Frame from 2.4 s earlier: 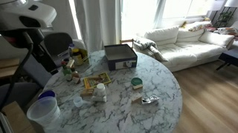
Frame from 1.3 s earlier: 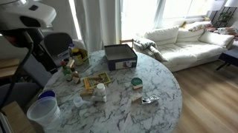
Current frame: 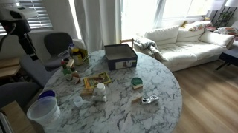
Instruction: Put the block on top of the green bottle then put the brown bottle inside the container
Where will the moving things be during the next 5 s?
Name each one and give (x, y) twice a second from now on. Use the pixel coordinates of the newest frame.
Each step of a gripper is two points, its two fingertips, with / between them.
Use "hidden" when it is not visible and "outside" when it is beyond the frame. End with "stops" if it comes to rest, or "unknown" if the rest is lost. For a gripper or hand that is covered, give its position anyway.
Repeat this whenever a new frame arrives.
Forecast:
gripper: (36, 60)/(34, 53) (46, 64)/(50, 56) (53, 71)/(60, 63) (54, 71)/(61, 63) (60, 71)/(66, 62) (64, 68)/(69, 60) (66, 68)/(70, 60) (67, 68)/(71, 60) (67, 68)/(71, 60) (67, 68)/(72, 61) (69, 65)/(72, 58)

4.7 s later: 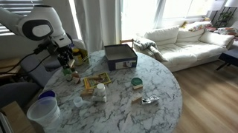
small wooden block: (70, 64) (68, 57) (58, 55) (58, 59) (59, 60) (60, 61) (61, 61) stops
gripper: (68, 68)/(72, 61) (67, 61)/(70, 55) (58, 59)/(59, 53) (58, 63)/(59, 57) (58, 64)/(60, 58) (59, 65)/(61, 59) (61, 65)/(62, 59) stops

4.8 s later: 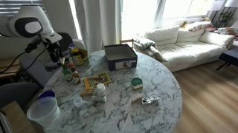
gripper: (60, 65)/(62, 58) (64, 63)/(66, 56) (70, 64)/(73, 57) (69, 68)/(73, 61) (70, 70)/(72, 66) (69, 70)/(71, 67) (68, 71)/(71, 67) (70, 70)/(70, 69) (68, 71)/(71, 66) (70, 71)/(73, 66) (72, 71)/(73, 68)

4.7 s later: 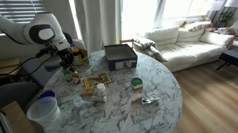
brown bottle with red cap: (75, 75) (78, 68) (81, 61) (84, 51) (80, 47) (78, 50) (77, 53) (77, 57) (78, 59) (79, 61) (79, 61)
gripper: (71, 71)/(73, 68) (73, 68)/(74, 66) (78, 55)/(79, 53) (82, 44)/(82, 42) (77, 41)/(78, 38) (75, 45)/(75, 43) (77, 50)/(76, 48) (77, 53)/(76, 51) (78, 55)/(77, 53) (78, 55)/(76, 51) (81, 50)/(78, 45)

